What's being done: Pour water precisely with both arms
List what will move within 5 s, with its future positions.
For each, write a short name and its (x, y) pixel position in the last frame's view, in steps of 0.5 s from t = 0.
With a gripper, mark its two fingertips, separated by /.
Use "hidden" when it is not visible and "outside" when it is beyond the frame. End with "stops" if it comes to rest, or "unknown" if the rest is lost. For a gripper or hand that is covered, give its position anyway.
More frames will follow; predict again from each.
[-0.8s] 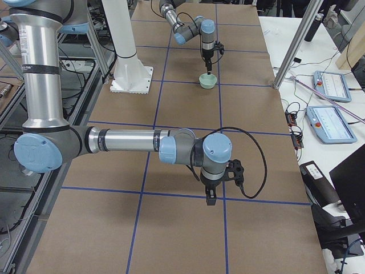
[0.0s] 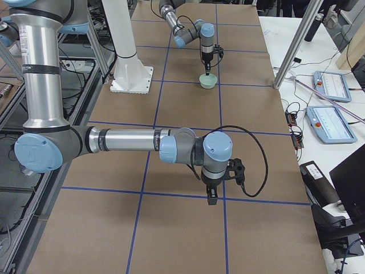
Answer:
light green bowl: (208, 81) (213, 74) (216, 64) (215, 48) (214, 33) (209, 32) (204, 32) stops
robot's left gripper: (205, 75)/(206, 76) (208, 73)/(208, 73) (214, 59)/(214, 59) (216, 41)/(216, 41) (213, 29)/(213, 29) (204, 26)/(204, 26) (201, 27)/(201, 27) (202, 27)/(201, 28) (207, 20)/(205, 24) (210, 10)/(208, 14) outside/(210, 2)

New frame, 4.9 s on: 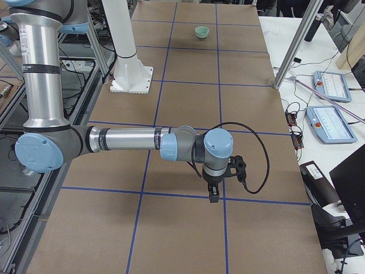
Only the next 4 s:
robot's left gripper: (213, 0)/(210, 5) outside stops
robot's right gripper: (209, 177)/(212, 198) (210, 177)/(212, 198) (210, 177)/(212, 198) (209, 177)/(212, 198) (209, 177)/(212, 198) (210, 175)/(213, 196) (211, 171)/(215, 192) stops

